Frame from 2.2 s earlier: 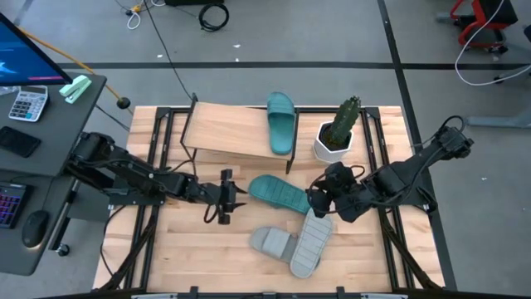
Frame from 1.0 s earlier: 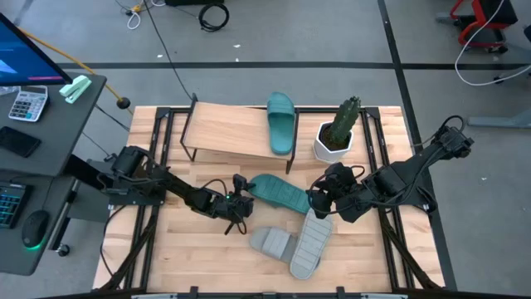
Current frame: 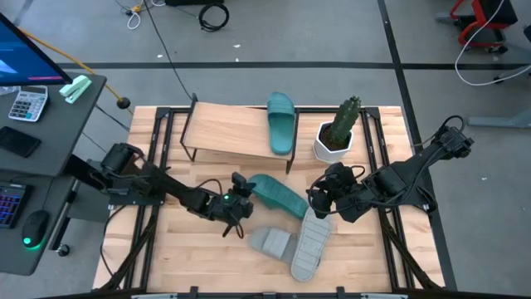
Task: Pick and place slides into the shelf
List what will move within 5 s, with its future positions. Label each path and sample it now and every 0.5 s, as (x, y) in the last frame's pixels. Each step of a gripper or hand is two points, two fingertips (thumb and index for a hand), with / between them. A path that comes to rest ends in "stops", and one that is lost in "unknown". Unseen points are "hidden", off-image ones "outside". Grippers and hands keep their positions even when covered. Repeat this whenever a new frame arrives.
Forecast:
teal slide sandal: (280, 196) (257, 190) (247, 180) (256, 164) (265, 119) (275, 54) (287, 7) (305, 27) (287, 58) (259, 93) (248, 126)
robot's left gripper: (256, 186)/(256, 188) (236, 172)/(236, 175) (212, 163)/(212, 167) (224, 145)/(224, 148) (230, 125)/(230, 128) (231, 3)/(230, 5) outside/(276, 0) (300, 51)/(300, 51) (256, 93)/(257, 92) (229, 107)/(230, 109) (216, 128)/(217, 130)
robot's right gripper: (306, 191)/(313, 185) (307, 191)/(313, 184) (306, 191)/(313, 184) (304, 193)/(310, 185) (307, 201)/(312, 193) (307, 199)/(312, 191) (307, 199)/(313, 191) (310, 206)/(315, 197) (311, 207)/(316, 197) (310, 199)/(315, 188) (300, 170)/(304, 155)

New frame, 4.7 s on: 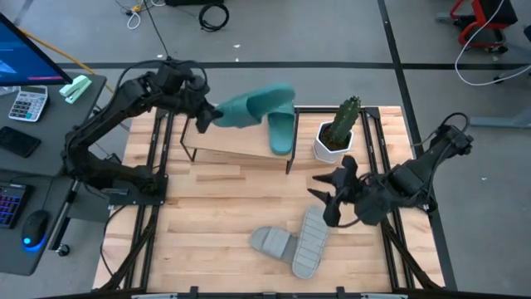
teal slide sandal: (253, 105) (244, 140) (243, 155) (244, 173) (243, 176) (241, 173) (239, 170) (237, 168) (240, 169) (244, 169) (246, 169)
robot's left gripper: (222, 113)/(223, 115) (212, 136)/(213, 139) (210, 149)/(210, 151) (214, 161)/(215, 164) (212, 161)/(212, 164) (210, 150)/(210, 153) (205, 153)/(205, 156) (208, 152)/(208, 155) (209, 152)/(209, 155) (212, 152)/(212, 155) (216, 153)/(216, 156)
robot's right gripper: (308, 189)/(312, 178) (291, 166)/(294, 148) (264, 166)/(265, 146) (249, 171)/(251, 152) (245, 183)/(247, 167) (248, 179)/(250, 163) (249, 177)/(251, 162) (248, 173)/(251, 158) (242, 169)/(245, 154) (234, 162)/(237, 147) (233, 160)/(238, 143)

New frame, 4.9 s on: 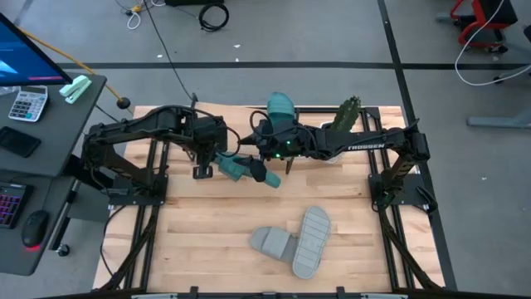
teal slide sandal: (246, 169) (245, 170) (244, 170) (243, 170) (242, 156) (242, 142) (248, 123) (257, 104) (257, 106) (257, 108) (256, 110)
robot's left gripper: (216, 153)/(216, 156) (215, 154)/(215, 157) (214, 154)/(214, 157) (214, 154)/(214, 157) (215, 135)/(217, 147) (200, 86)/(207, 98) (204, 74)/(208, 86) (225, 71)/(227, 84) (230, 67)/(232, 79) (231, 75)/(231, 78) (232, 79)/(232, 79)
robot's right gripper: (233, 160)/(237, 143) (241, 169)/(244, 154) (250, 179)/(253, 165) (254, 175)/(255, 170) (253, 174)/(254, 170) (254, 157)/(256, 152) (267, 119)/(269, 115) (270, 121)/(272, 116) (273, 127)/(274, 122) (272, 131)/(273, 127) (270, 139)/(273, 124)

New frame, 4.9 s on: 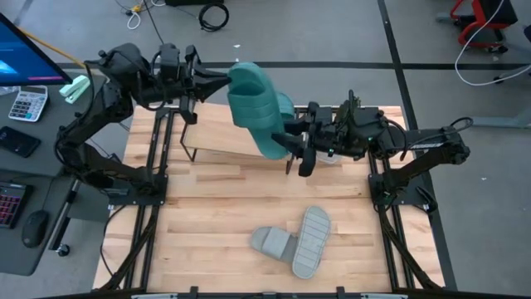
teal slide sandal: (257, 110) (250, 111) (245, 113) (247, 114) (251, 115) (251, 113) (252, 109) (253, 105) (266, 86) (283, 65) (280, 61)
human hand: outside outside outside outside outside outside outside outside outside (355, 292)/(359, 277) (334, 276)/(340, 261)
robot's left gripper: (231, 77)/(231, 78) (233, 78)/(233, 78) (233, 79)/(233, 79) (239, 82)/(239, 82) (241, 82)/(241, 82) (241, 83)/(241, 83) (241, 84)/(241, 84) (228, 77)/(229, 84) (217, 81)/(218, 89) stops
robot's right gripper: (271, 136)/(273, 126) (278, 122)/(287, 102) (273, 112)/(281, 90) (271, 101)/(280, 80) (257, 104)/(266, 86) (259, 99)/(264, 87) (261, 94)/(262, 91) (262, 88)/(264, 85) (273, 58)/(274, 55) (294, 27)/(294, 26) (287, 26)/(287, 27)

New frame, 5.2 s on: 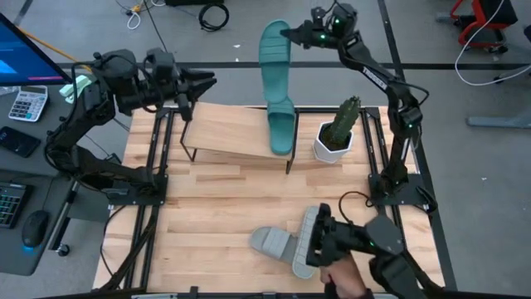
teal slide sandal: (275, 62) (273, 68) (265, 75) (262, 66) (250, 79) (257, 84) (254, 89) (251, 93) (250, 94) (247, 93) (238, 98)
human hand: (320, 265)/(327, 251) (314, 255)/(320, 242) (301, 257)/(308, 244) (299, 268)/(304, 253) (281, 274)/(289, 261) (285, 268)/(293, 256) (279, 275)/(287, 263) (276, 279)/(284, 268) (274, 282)/(283, 270) (273, 284)/(282, 272) outside
robot's left gripper: (215, 74)/(217, 79) (214, 73)/(216, 78) (211, 65)/(213, 69) stops
robot's right gripper: (282, 31)/(282, 32) (279, 40)/(279, 41) (270, 48)/(270, 49) (266, 37)/(266, 38) (256, 50)/(257, 51) (264, 57)/(265, 58) (256, 64)/(257, 65) (253, 67)/(254, 69) (252, 71)/(253, 72) (249, 64)/(250, 65) (235, 73)/(236, 74)

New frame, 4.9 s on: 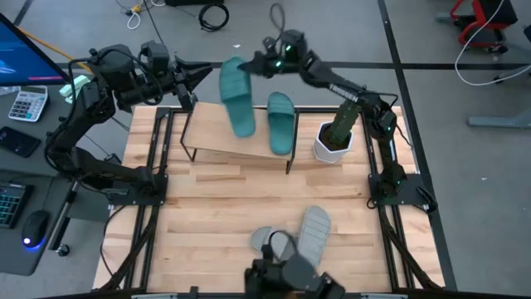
teal slide sandal: (237, 96) (241, 105) (237, 104) (245, 116) (246, 119) (246, 122) (246, 124) (246, 125) (246, 128) (246, 132) (248, 134)
teal slide sandal: (280, 123) (280, 125) (280, 126) (280, 126) (280, 126) (280, 130) (280, 135) (280, 136) (279, 138) stops
wooden shelf with black frame: (240, 133) (240, 134) (240, 135) (240, 135) (240, 135) (239, 139) (239, 142) (239, 143) (237, 144) stops
robot's left gripper: (211, 64)/(212, 67) (211, 67)/(213, 70) (207, 62)/(209, 65) (204, 58)/(206, 61) stops
robot's right gripper: (238, 66)/(239, 67) (240, 79)/(242, 79) (237, 76)/(239, 76) (241, 88)/(243, 88) (241, 90)/(242, 90) (242, 88)/(244, 88) (245, 97)/(248, 97) (246, 101)/(252, 100) (249, 105)/(255, 103) (251, 108)/(260, 105) (251, 98)/(260, 94)

